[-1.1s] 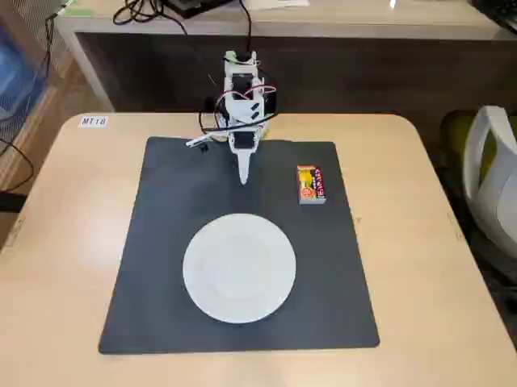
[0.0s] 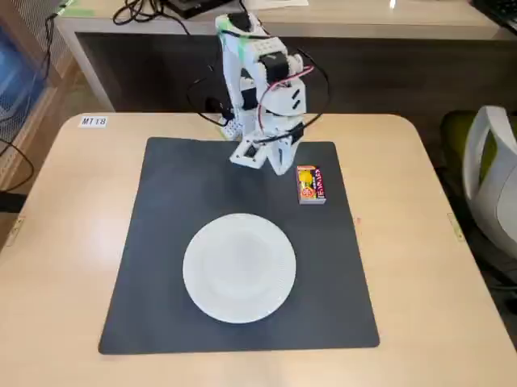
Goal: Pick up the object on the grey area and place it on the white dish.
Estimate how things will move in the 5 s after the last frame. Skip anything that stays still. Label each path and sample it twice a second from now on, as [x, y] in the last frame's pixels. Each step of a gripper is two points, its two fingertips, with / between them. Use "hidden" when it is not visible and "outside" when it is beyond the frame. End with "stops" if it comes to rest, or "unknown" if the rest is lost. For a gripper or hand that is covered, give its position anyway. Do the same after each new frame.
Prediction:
colorful candy box: [311, 185] [311, 185] [311, 185] [311, 185] [288, 205] [265, 225] [242, 245] [239, 255] stops
gripper: [282, 173]/[282, 173] [306, 170]/[309, 170] [301, 171]/[332, 172] [297, 182]/[320, 184] [299, 186]/[313, 187] [279, 212]/[291, 219] [244, 238]/[249, 250] [239, 241]/[244, 262] [235, 234]/[236, 249] [230, 189]/[230, 189] [239, 177]/[239, 177]

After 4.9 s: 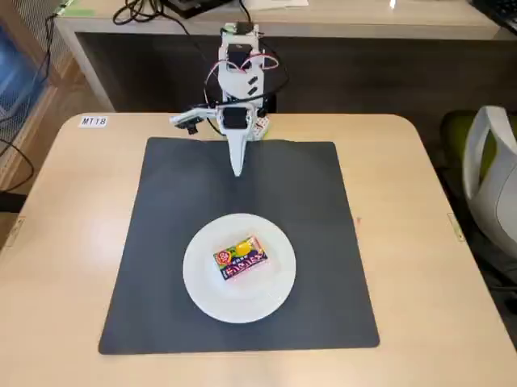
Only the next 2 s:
gripper: [238, 172]/[238, 172] [238, 184]/[238, 184] stops

